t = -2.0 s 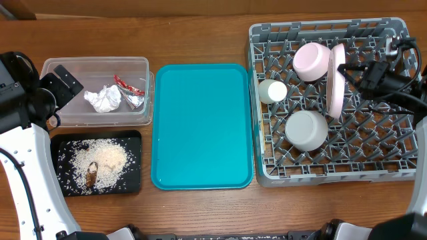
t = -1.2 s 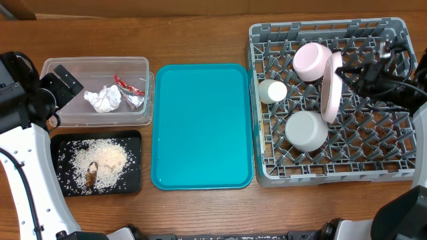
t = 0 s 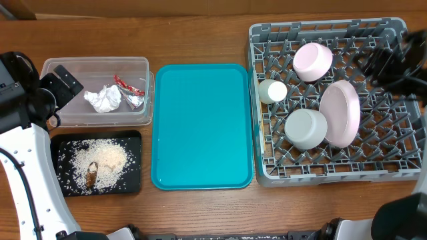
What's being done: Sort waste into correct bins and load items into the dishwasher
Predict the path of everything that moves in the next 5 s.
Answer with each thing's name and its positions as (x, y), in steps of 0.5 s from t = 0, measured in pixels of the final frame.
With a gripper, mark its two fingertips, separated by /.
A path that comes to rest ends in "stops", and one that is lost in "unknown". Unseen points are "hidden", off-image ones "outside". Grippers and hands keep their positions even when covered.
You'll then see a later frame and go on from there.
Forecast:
robot's right gripper: (354, 58)/(370, 69) (296, 49)/(321, 48) (262, 65)/(297, 55) (261, 61)/(297, 52) (300, 64)/(349, 41) (333, 150)/(384, 125) (314, 138)/(352, 123) (300, 136)/(332, 132) stops

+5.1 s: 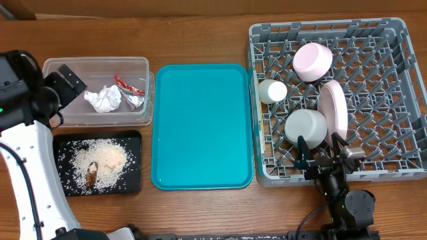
robot's left gripper: (49, 104)/(77, 79) (120, 82)/(156, 72) (114, 89)/(153, 79) (122, 135)/(157, 127) (123, 132)/(156, 131) (122, 140)/(153, 139) (120, 139)/(156, 143) stops

